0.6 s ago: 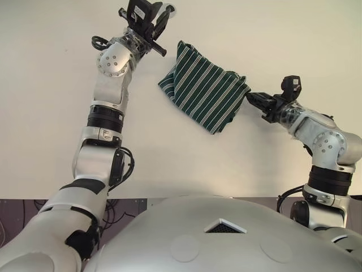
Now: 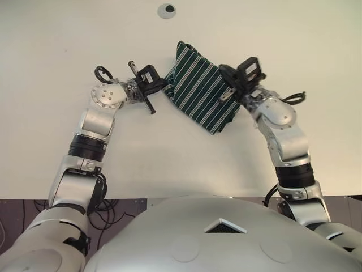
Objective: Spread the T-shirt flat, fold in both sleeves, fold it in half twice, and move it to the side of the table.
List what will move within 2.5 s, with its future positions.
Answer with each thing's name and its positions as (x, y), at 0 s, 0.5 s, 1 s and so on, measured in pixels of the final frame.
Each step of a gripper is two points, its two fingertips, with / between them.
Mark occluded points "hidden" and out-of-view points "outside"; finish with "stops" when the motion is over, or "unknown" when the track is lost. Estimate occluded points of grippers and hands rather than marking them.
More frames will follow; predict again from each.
green striped T-shirt: (204, 87) (206, 88) (256, 99) (306, 109) (316, 111) (316, 111)
left gripper: (166, 81)/(167, 83) (161, 84)/(162, 86) (161, 71)/(163, 72) (162, 58)/(164, 59) (145, 54)/(147, 55) (118, 58)/(121, 59)
right gripper: (219, 67)/(221, 65) (223, 75)/(225, 73) (285, 77)/(287, 75) (348, 78)/(349, 77) outside (318, 78)/(321, 78)

